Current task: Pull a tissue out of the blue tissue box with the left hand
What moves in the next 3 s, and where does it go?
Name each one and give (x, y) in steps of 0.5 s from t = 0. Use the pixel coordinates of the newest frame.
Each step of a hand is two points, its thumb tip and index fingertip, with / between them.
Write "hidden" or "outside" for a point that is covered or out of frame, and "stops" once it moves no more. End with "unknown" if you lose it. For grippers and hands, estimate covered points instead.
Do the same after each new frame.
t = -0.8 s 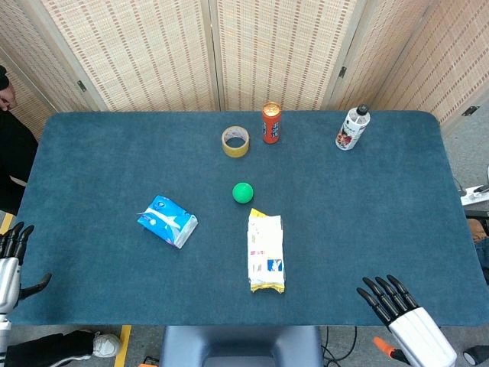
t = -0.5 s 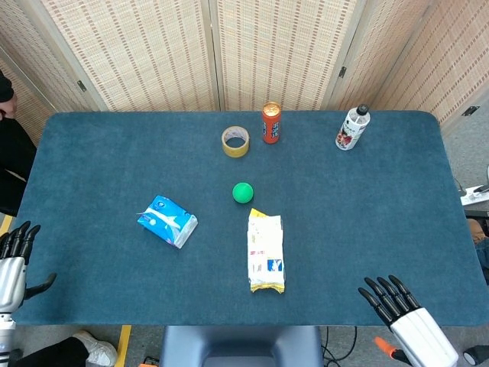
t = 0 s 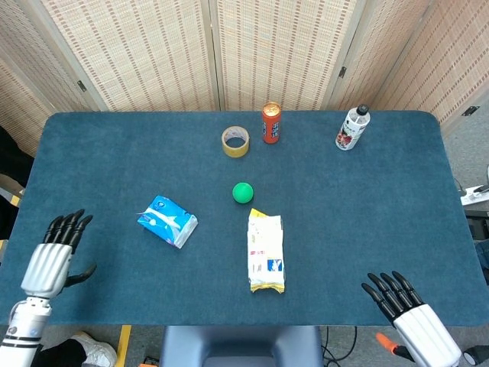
white tissue: (162, 218) hidden (162, 218) (162, 218) (160, 216) (134, 200) (103, 201)
left robot hand: (95, 266)/(92, 216) (161, 227)/(159, 201) (181, 210)/(184, 189) (173, 209)/(178, 186) (162, 198)/(168, 172) (118, 173)/(121, 142) (70, 181)/(69, 152)

